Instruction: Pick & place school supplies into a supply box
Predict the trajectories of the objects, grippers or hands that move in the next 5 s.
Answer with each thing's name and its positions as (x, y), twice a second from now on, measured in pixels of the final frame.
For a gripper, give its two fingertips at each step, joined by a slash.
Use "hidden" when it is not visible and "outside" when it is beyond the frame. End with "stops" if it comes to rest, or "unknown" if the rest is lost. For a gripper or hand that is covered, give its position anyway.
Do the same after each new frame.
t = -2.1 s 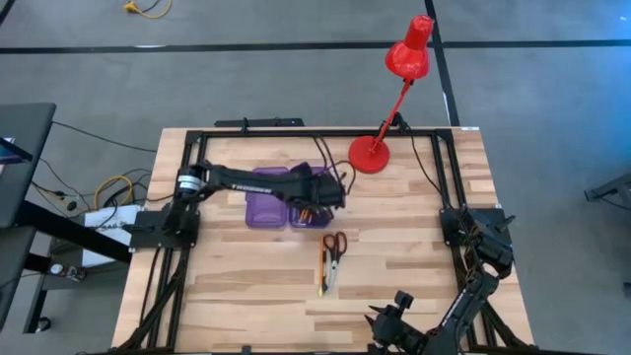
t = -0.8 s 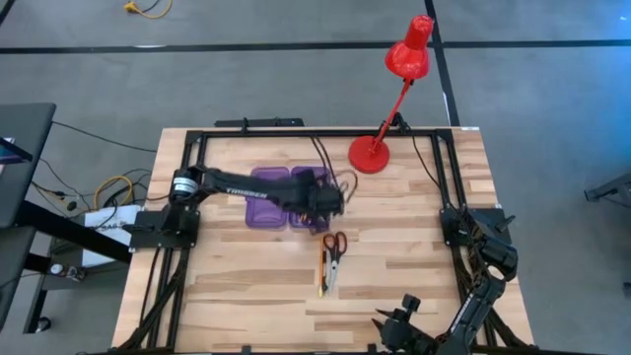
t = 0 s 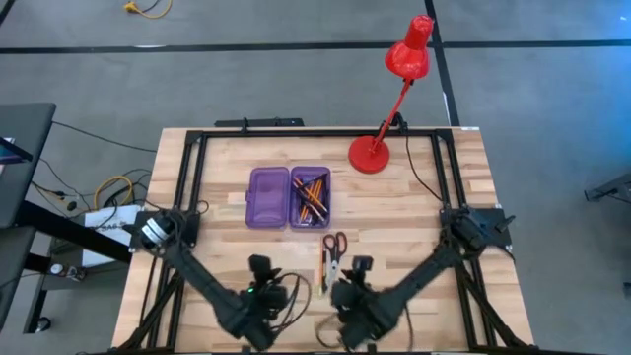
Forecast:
orange pencil: (320, 266) (320, 266) (320, 266) (319, 266) (314, 266) (308, 265) stops
black and white pen: (324, 270) (324, 270) hidden hidden hidden hidden hidden hidden hidden (316, 206) (315, 204)
robot's left gripper: (282, 268)/(283, 275) (265, 274)/(266, 280) (256, 278)/(258, 285) (255, 279)/(257, 286) (255, 279)/(257, 286) (256, 279)/(258, 286) (257, 278)/(259, 284) (258, 279)/(260, 285) (256, 281)/(258, 288) (256, 281)/(258, 288) (263, 273)/(265, 279)
robot's right gripper: (341, 278)/(343, 271) (316, 276)/(319, 270) (322, 269)/(327, 263) (321, 272)/(326, 266) (328, 275)/(333, 269) (332, 274)/(332, 273) (332, 268)/(332, 268) (318, 224)/(319, 224) (313, 198)/(313, 198) (306, 198)/(307, 197) (300, 243)/(302, 240)

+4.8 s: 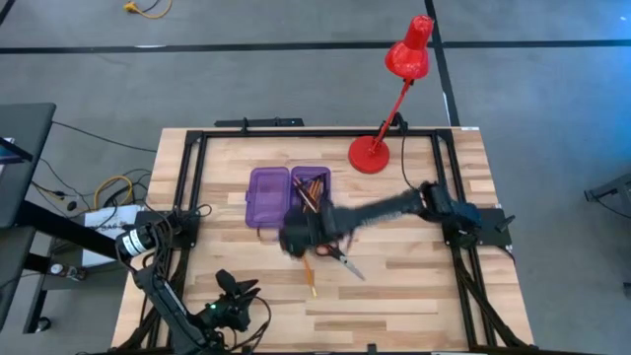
orange pencil: (307, 265) (307, 265) (307, 265) (307, 265) (307, 265) (307, 265) (307, 265) (307, 266) (305, 268) (298, 269) (301, 241)
robot's left gripper: (258, 280)/(260, 286) (274, 267)/(274, 273) (295, 268)/(292, 273) (308, 263)/(303, 267) (310, 265)/(305, 269) (313, 265)/(308, 269) (311, 266)/(306, 270) (309, 266)/(307, 267) (302, 272)/(302, 272) (294, 270)/(294, 270) (305, 230)/(305, 230)
robot's right gripper: (299, 219)/(301, 217) (319, 270)/(320, 268) (350, 303)/(351, 300) (367, 326)/(369, 323) stops

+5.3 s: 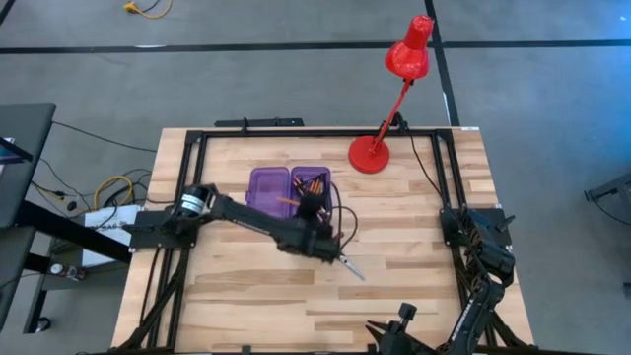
robot's left gripper: (309, 208)/(309, 208) (309, 200)/(309, 200) (306, 198)/(306, 198) (305, 192)/(305, 192) (307, 189)/(307, 189) (305, 194)/(305, 194) (306, 196)/(302, 198) (305, 199)/(302, 202) (291, 241)/(291, 246) (258, 268)/(260, 273) (241, 278)/(243, 283)
robot's right gripper: (367, 325)/(368, 322) (367, 325)/(368, 322) (367, 324)/(368, 321) (367, 324)/(369, 321) (367, 324)/(369, 321) (367, 324)/(369, 321) (367, 324)/(369, 321) (365, 320)/(366, 317) (349, 289)/(351, 286) (334, 256)/(335, 254) (314, 250)/(315, 247)

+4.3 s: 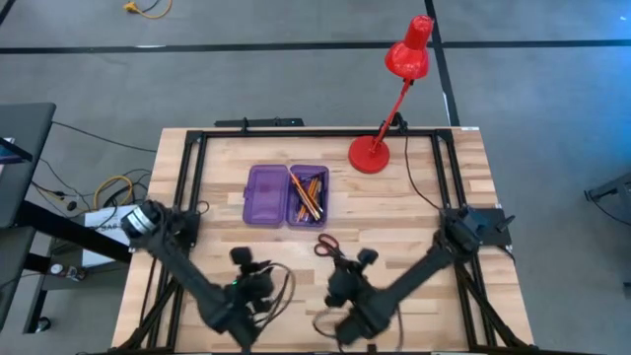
red-handled scissors: (337, 254) (337, 254) (337, 254) (337, 254) (337, 254) (337, 254) (337, 254) (347, 256) (355, 259) stops
robot's left gripper: (272, 259)/(273, 264) (246, 275)/(248, 280) (238, 282)/(239, 286) (241, 286)/(243, 291) (253, 282)/(255, 287) (262, 274)/(264, 278) stops
robot's right gripper: (336, 259)/(337, 257) (320, 257)/(322, 255) (315, 243)/(317, 241) (322, 253)/(323, 250) (322, 250)/(323, 247) (321, 249)/(322, 247) (326, 250)/(327, 247) (331, 251)/(333, 248) (343, 253)/(348, 245) stops

